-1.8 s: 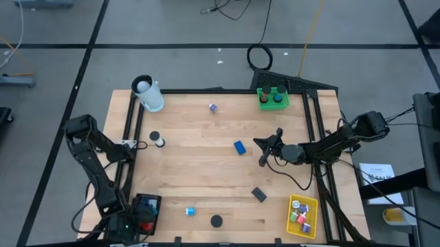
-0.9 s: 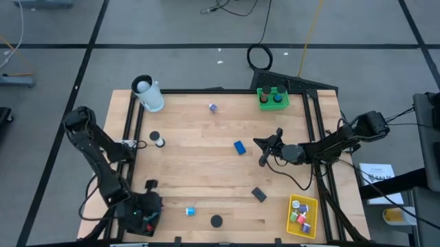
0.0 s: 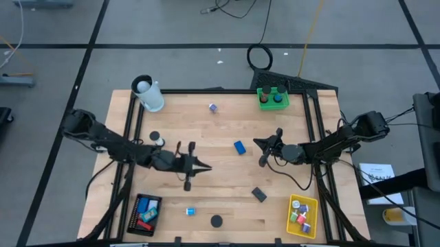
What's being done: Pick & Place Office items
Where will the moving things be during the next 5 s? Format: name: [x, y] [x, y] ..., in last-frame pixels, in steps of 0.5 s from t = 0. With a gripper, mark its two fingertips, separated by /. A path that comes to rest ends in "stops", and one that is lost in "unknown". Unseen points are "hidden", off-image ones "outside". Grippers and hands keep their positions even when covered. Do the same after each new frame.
black-capped small bottle: [217, 221] [217, 221] [217, 221] [217, 221] [217, 221] [216, 221] [215, 219] [221, 204] [239, 171] [261, 140] [267, 131]
robot's right gripper: [253, 139]/[253, 139] [243, 156]/[243, 156] [232, 194]/[232, 190] [224, 220]/[222, 205] [222, 231]/[217, 212] [218, 232]/[211, 214] [215, 228]/[209, 214] [215, 224]/[211, 214] [236, 176]/[238, 166] [258, 137]/[263, 131] [262, 132]/[267, 126]

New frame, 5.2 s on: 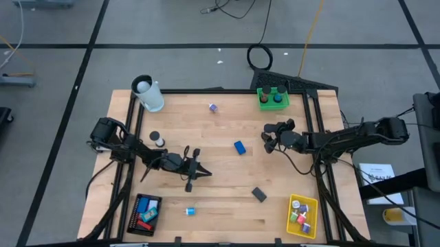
robot's right gripper: [262, 132]/[269, 125] [261, 122]/[270, 113] [272, 119]/[273, 118] [267, 125]/[273, 119] [262, 133]/[271, 123] [264, 133]/[269, 126] [265, 109]/[271, 104] [270, 94]/[277, 91] [267, 99]/[273, 95] stops

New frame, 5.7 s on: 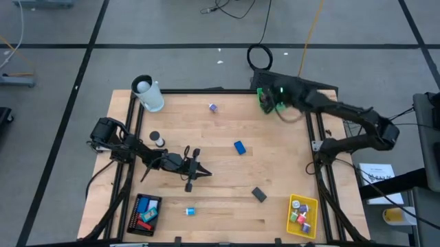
robot's left gripper: [212, 174]/[212, 175] [212, 170]/[212, 171] [211, 167]/[211, 168] [212, 164]/[212, 165] stops
robot's right gripper: [265, 95]/[271, 90] [254, 121]/[254, 120] [242, 136]/[242, 136] [240, 140]/[240, 140] [240, 140]/[240, 139] [233, 127]/[234, 125] [238, 149]/[242, 143] [236, 152]/[243, 144] [238, 152]/[242, 147] [242, 155]/[248, 145] [242, 154]/[246, 144]

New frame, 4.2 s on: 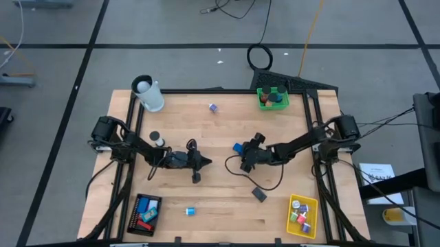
robot's left gripper: [212, 161]/[212, 162] [212, 161]/[212, 162] [213, 158]/[213, 159] [217, 153]/[218, 156] [216, 146]/[219, 153] [220, 145]/[222, 151] [225, 144]/[226, 151] [230, 146]/[232, 153] [231, 149]/[233, 156] [238, 153]/[238, 156] [237, 152]/[238, 154]

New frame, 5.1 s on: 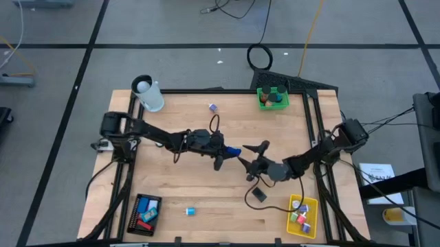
blue rectangular eraser: [233, 151] [187, 184] [157, 207] [152, 214] [148, 220] stops
robot's left gripper: [235, 153]/[236, 155] [192, 179]/[192, 181] [148, 215]/[148, 217] [142, 223]/[141, 226] [144, 224]/[143, 231] [145, 220]/[144, 224] [145, 218]/[145, 219] [148, 228]/[148, 228] [190, 209]/[190, 209] [209, 159]/[209, 159] [210, 134]/[211, 136]
robot's right gripper: [238, 157]/[243, 146] [240, 158]/[242, 152] [239, 157]/[241, 153] [239, 157]/[241, 153] [239, 157]/[241, 153] [239, 157]/[241, 153] [238, 159]/[240, 155] [238, 159]/[240, 155] [238, 157]/[240, 153] stops

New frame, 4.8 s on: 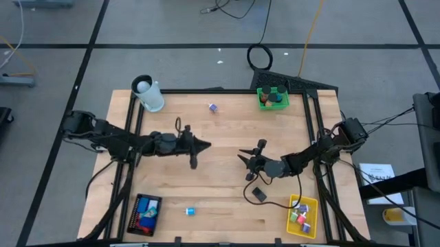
purple thread spool: [213, 108] [213, 108] [213, 108] hidden hidden hidden hidden hidden hidden hidden [216, 132]
robot's left gripper: [211, 144]/[211, 145] [207, 122]/[211, 126] [205, 110]/[215, 116] [211, 103]/[224, 108] [207, 104]/[220, 107] [203, 107]/[215, 111] [209, 104]/[219, 108] [212, 106]/[221, 111] [214, 109]/[219, 112] [212, 114]/[217, 119] [213, 127]/[216, 132]
robot's right gripper: [238, 154]/[239, 150] [238, 154]/[240, 150] [238, 154]/[240, 150] [238, 155]/[240, 151] [238, 156]/[240, 152] [238, 156]/[240, 152] [238, 156]/[240, 152] [238, 156]/[240, 152] [238, 156]/[240, 152] [239, 156]/[240, 152] [246, 145]/[248, 142]

